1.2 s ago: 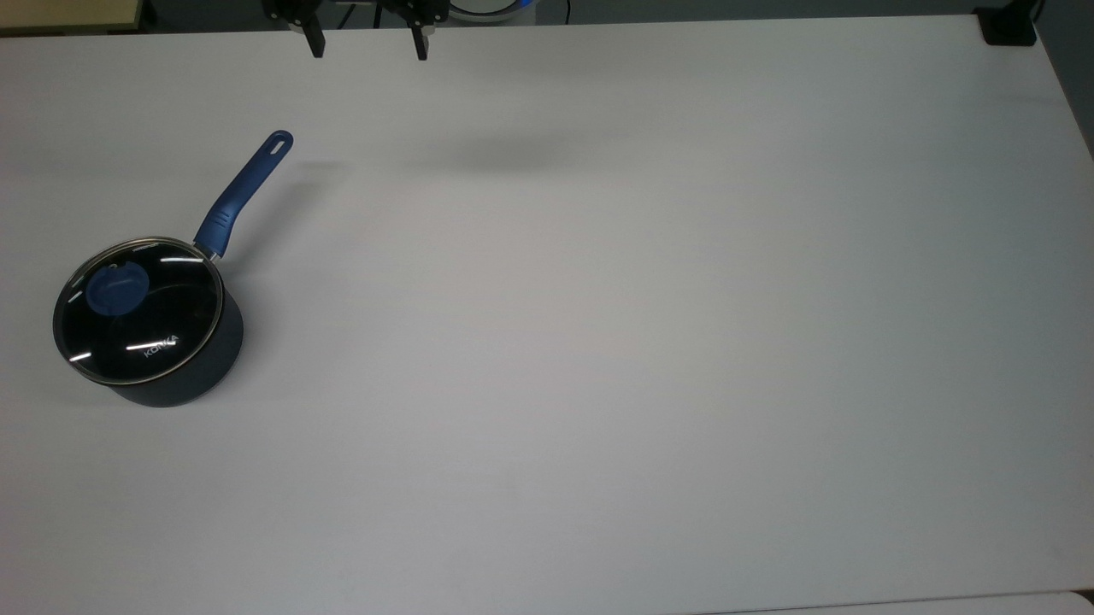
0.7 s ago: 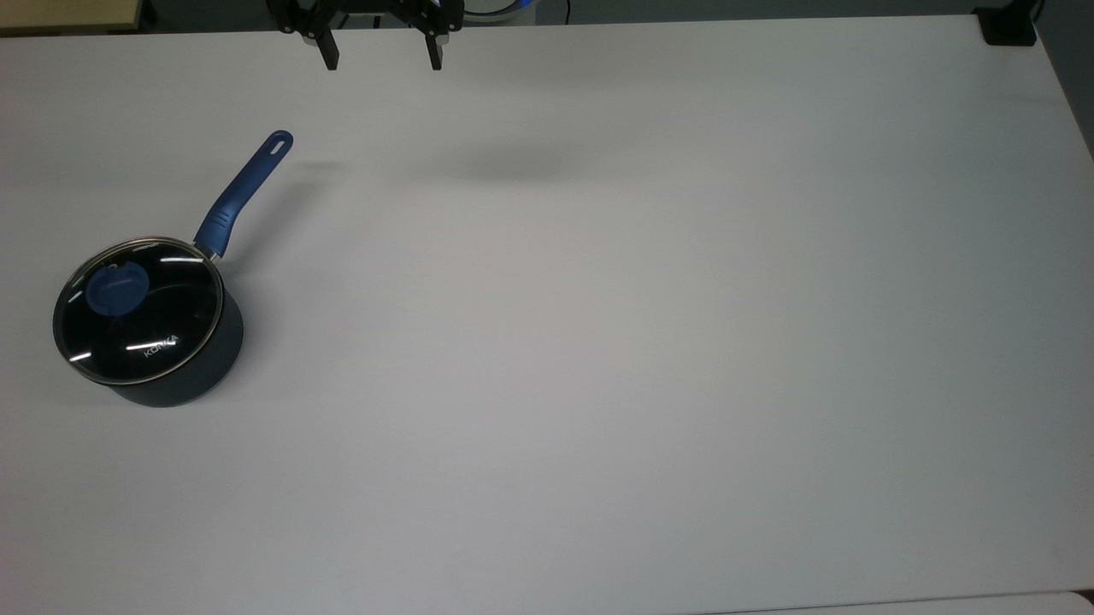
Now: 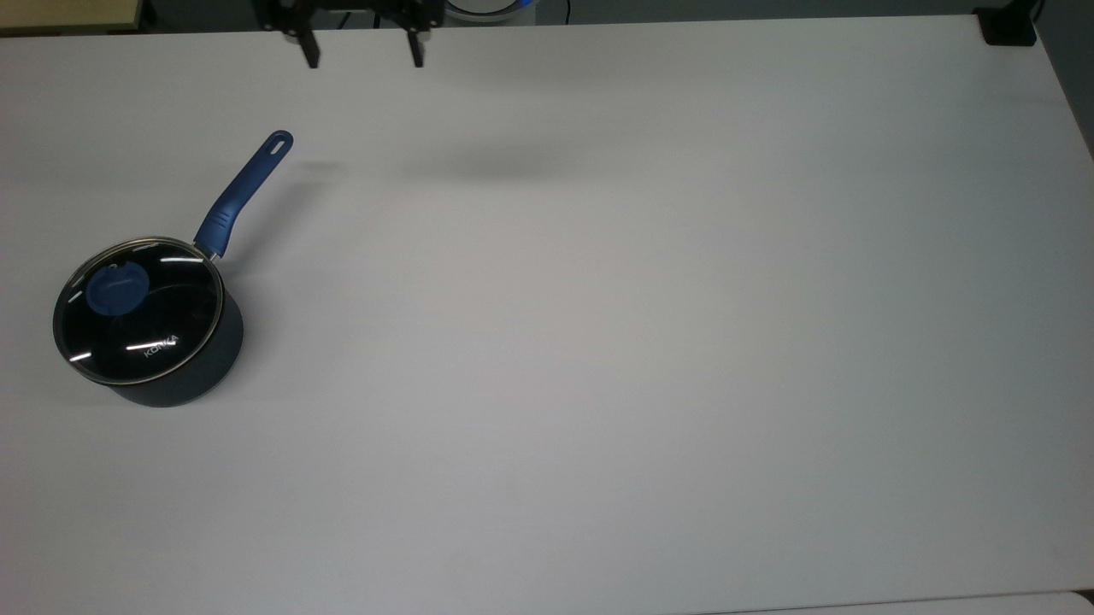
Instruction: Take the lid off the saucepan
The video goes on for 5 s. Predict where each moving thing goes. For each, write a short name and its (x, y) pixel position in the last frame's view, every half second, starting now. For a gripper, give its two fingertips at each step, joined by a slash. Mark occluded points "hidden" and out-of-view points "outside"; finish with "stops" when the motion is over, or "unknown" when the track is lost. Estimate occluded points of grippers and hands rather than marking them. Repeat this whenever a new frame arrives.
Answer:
glass lid with blue knob: (137, 309) (137, 309) (137, 309) (137, 309) (136, 311) (141, 301) (240, 233) (436, 154) (494, 199) (495, 241) (490, 244)
gripper: (318, 63)/(414, 62) (195, 113)/(295, 118) (109, 226)/(200, 243) (83, 260)/(170, 280) (83, 287)/(157, 306) (91, 290)/(141, 309) (179, 205)/(239, 215) (418, 140)/(472, 134) (464, 192)/(511, 190) (464, 226)/(509, 228) (428, 208)/(503, 219)

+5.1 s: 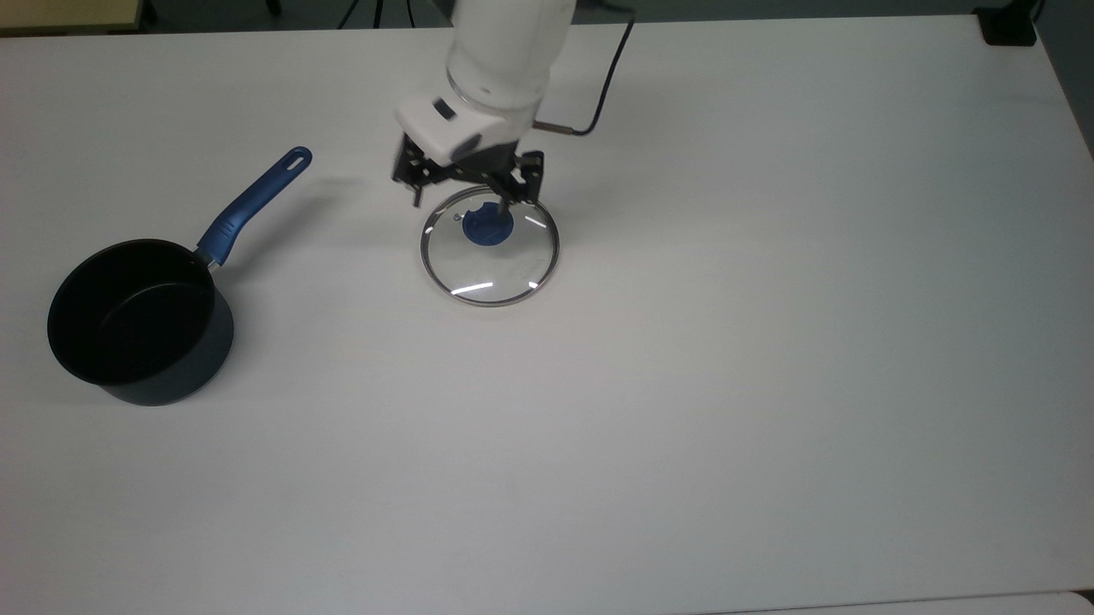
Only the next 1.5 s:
gripper: (421, 202)/(498, 214) (312, 107)/(399, 140) (283, 22)/(380, 36) (283, 35)/(381, 44)

